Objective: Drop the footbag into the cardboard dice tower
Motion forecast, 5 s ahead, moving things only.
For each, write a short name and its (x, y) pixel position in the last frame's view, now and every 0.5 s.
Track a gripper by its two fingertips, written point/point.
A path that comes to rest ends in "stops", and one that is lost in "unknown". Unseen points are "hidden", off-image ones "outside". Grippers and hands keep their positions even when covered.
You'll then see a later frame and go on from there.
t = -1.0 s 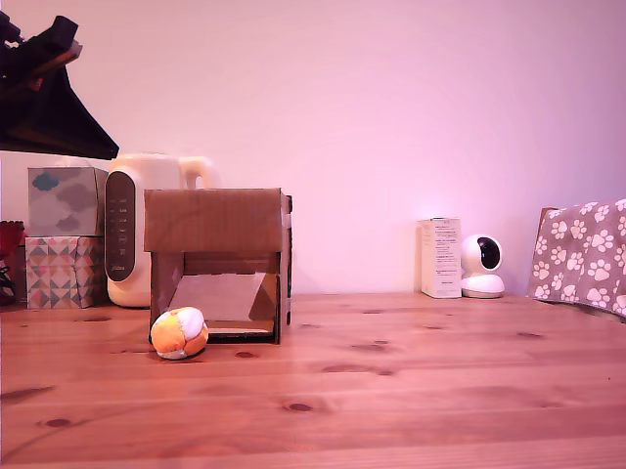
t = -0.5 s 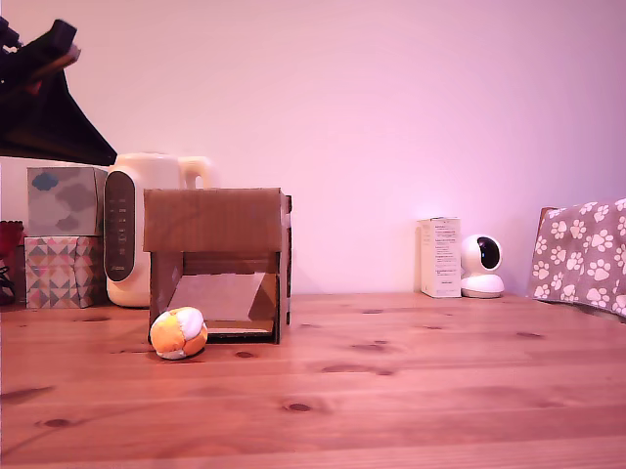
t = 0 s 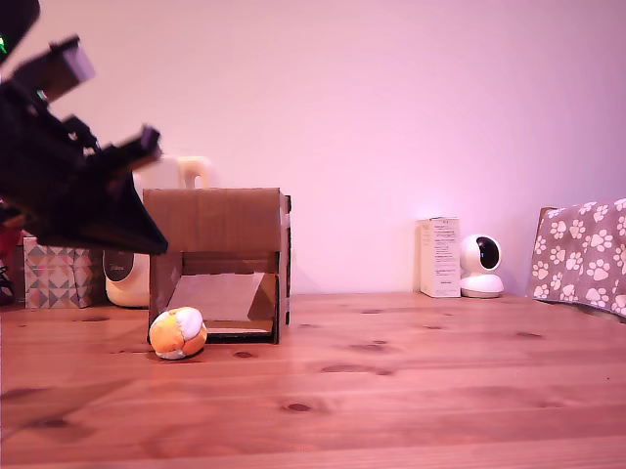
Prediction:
orange and white footbag: (179, 333) (179, 333) (179, 333) (179, 333) (179, 333) (173, 293) (162, 196) (185, 123) (220, 128) (225, 186) (196, 309)
gripper: (165, 246)/(166, 246) (155, 262)/(184, 256) (137, 302)/(202, 294) (159, 319)/(220, 313) (178, 333)/(207, 329) (180, 298)/(189, 296) (167, 198)/(175, 195) (194, 91)/(201, 87) (233, 142)/(240, 140) (228, 151)/(248, 146) (213, 161)/(240, 153)

